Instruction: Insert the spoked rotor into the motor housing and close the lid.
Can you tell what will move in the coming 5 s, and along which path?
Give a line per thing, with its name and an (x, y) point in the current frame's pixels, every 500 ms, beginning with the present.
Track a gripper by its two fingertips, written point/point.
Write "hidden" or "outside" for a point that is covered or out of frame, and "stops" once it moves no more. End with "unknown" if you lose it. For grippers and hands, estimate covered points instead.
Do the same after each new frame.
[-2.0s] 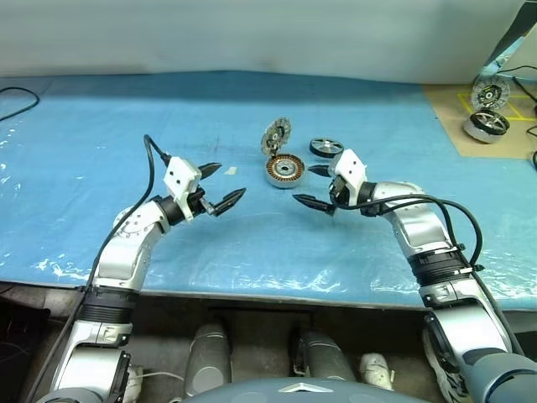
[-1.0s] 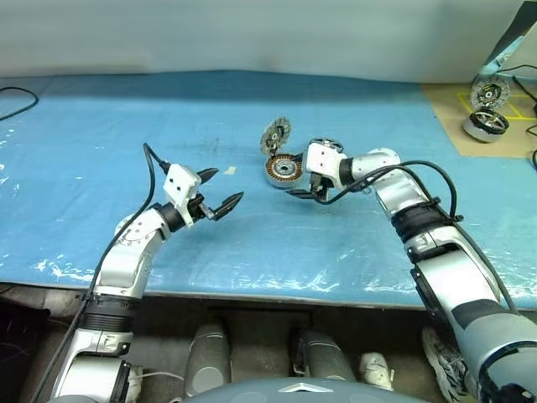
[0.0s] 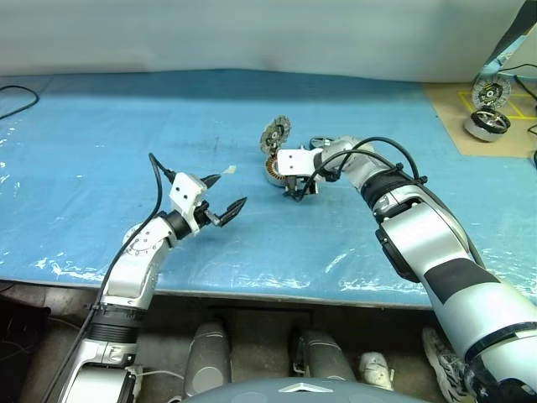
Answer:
motor housing with copper coils: (284, 170) (288, 174) (292, 177) (294, 191) (275, 195) stops
round silver motor lid: (275, 135) (279, 138) (285, 141) (290, 153) (283, 160) (286, 159) stops
small dark washer: hidden hidden hidden (372, 191) hidden hidden hidden hidden (368, 190) (368, 190) (353, 184)
left gripper: (222, 175)/(247, 197) (224, 177)/(250, 200) (228, 180)/(254, 203) (231, 181)/(256, 205) (234, 181)/(258, 206) (234, 182)/(258, 207) (246, 180)/(268, 207) (265, 179)/(283, 210) (281, 179)/(296, 213) (274, 190)/(289, 221) (274, 189)/(289, 220)
right gripper: (285, 165)/(283, 194) (288, 169)/(287, 194) (292, 173)/(292, 193) (294, 185)/(294, 207) (273, 188)/(268, 219) (276, 188)/(269, 221) (303, 187)/(293, 213) (342, 184)/(324, 197) (369, 180)/(347, 186) (375, 183)/(351, 191) (361, 181)/(337, 189)

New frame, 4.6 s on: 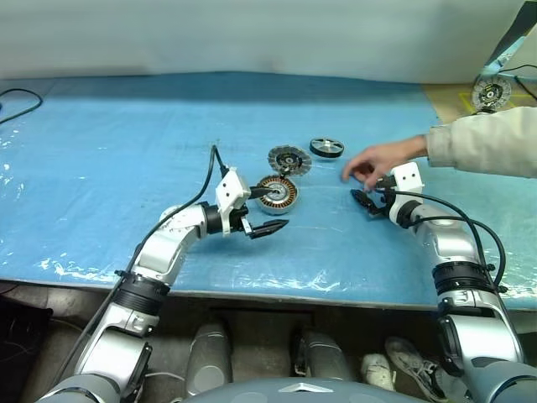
small dark washer: (368, 190) (350, 183) (332, 176) (324, 174) (322, 175) (321, 178) (301, 181) (268, 189) (272, 192) stops
left gripper: (274, 190)/(289, 221) (273, 189)/(289, 220) (272, 189)/(288, 219) (270, 189)/(287, 219) (269, 189)/(286, 220) (262, 190)/(279, 220) (242, 191)/(260, 219) (233, 188)/(252, 215) stops
right gripper: (375, 183)/(351, 191) (358, 181)/(334, 188) (340, 179)/(317, 186) (328, 175)/(312, 180) (322, 173)/(316, 175) (323, 174)/(318, 177) (303, 177)/(299, 184) (270, 184)/(267, 190) (273, 186)/(271, 193) stops

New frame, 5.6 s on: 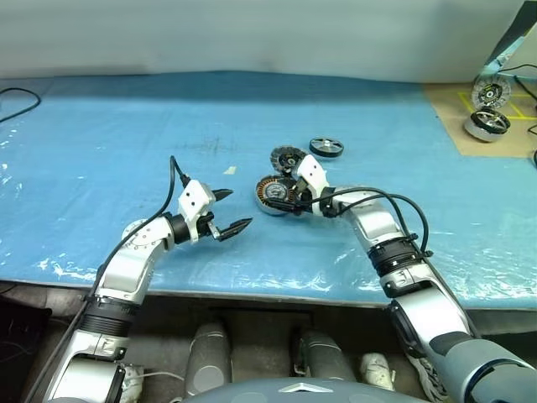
left gripper: (233, 191)/(253, 218) (235, 189)/(254, 216) (238, 184)/(257, 211) (235, 177)/(256, 202) (237, 172)/(258, 195) (246, 174)/(265, 199) (244, 174)/(263, 199) (234, 176)/(256, 201) (235, 174)/(258, 198) (243, 173)/(263, 197) (238, 176)/(259, 200)
right gripper: (275, 179)/(263, 200) (276, 180)/(269, 192) (272, 180)/(270, 183) (267, 177)/(264, 180) (268, 184)/(265, 188) (279, 190)/(276, 194) (280, 192)/(277, 195) (274, 195)/(271, 199) (293, 192)/(290, 196) (316, 167)/(314, 169) (309, 132)/(309, 142)

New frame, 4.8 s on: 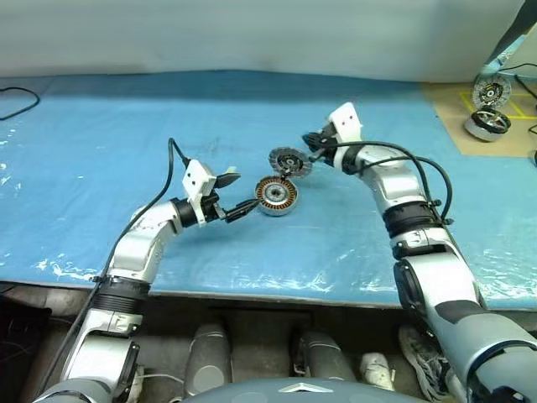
spoked rotor: (326, 148) (329, 148) (326, 148) (326, 150) (320, 152) (318, 151) (393, 177) (416, 207) (427, 222) (420, 219) (413, 216)
left gripper: (241, 175)/(261, 200) (235, 178)/(255, 201) (241, 175)/(260, 199) (242, 177)/(262, 201) (243, 178)/(263, 202) (242, 176)/(263, 201) (247, 176)/(266, 201) (251, 177)/(270, 203) (254, 178)/(273, 204) (254, 181)/(273, 206) (255, 183)/(273, 208)
right gripper: (305, 135)/(302, 138) (316, 128)/(320, 148) (317, 138)/(314, 146) (321, 147)/(317, 154) (315, 151)/(312, 159) (316, 150)/(314, 159) (375, 185)/(364, 199) (381, 177)/(373, 188) (399, 170)/(389, 188) (414, 174)/(405, 196) (428, 177)/(421, 204)

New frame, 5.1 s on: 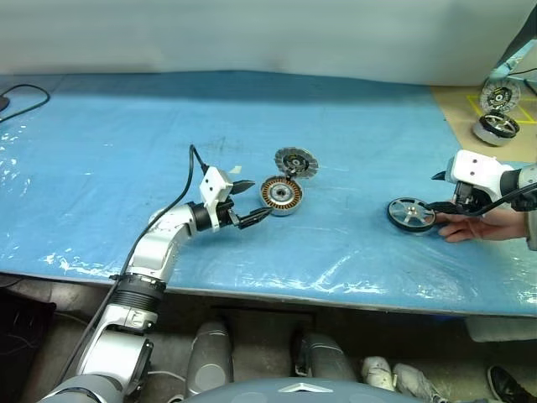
spoked rotor: (411, 215) (413, 218) (412, 218) (417, 221) (364, 204) (310, 191) (303, 187) (296, 182) (289, 181) (279, 191) (279, 191)
left gripper: (255, 183)/(274, 208) (256, 182)/(274, 208) (255, 186)/(274, 212) (255, 186)/(274, 212) (249, 182)/(267, 208) (243, 178)/(261, 204) (245, 180)/(262, 206) stops
right gripper: (431, 178)/(424, 206) (415, 181)/(411, 209) (416, 200)/(413, 228) (417, 209)/(413, 233) (365, 193)/(361, 216) (315, 181)/(308, 202) (307, 177)/(300, 199) (299, 174)/(292, 196) (292, 172)/(284, 194) (288, 174)/(281, 196) (286, 170)/(278, 195)

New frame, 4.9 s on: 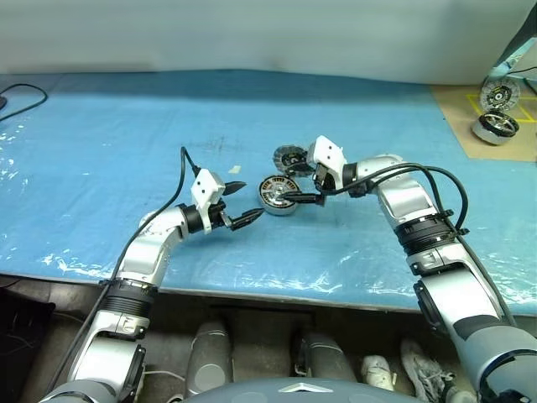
round silver motor lid: (294, 161) (295, 161) (295, 160) (295, 164) (295, 164) (295, 164) (296, 164) (287, 163) (291, 165) (281, 185) (274, 195)
right gripper: (290, 167)/(280, 196) (270, 181)/(268, 187) (274, 183)/(272, 188) (275, 186)/(271, 191) (274, 181)/(265, 196) (276, 175)/(268, 189) (274, 181)/(272, 184) (364, 172)/(362, 175) (294, 147)/(290, 150) (286, 173)/(284, 176) (276, 184)/(274, 187)

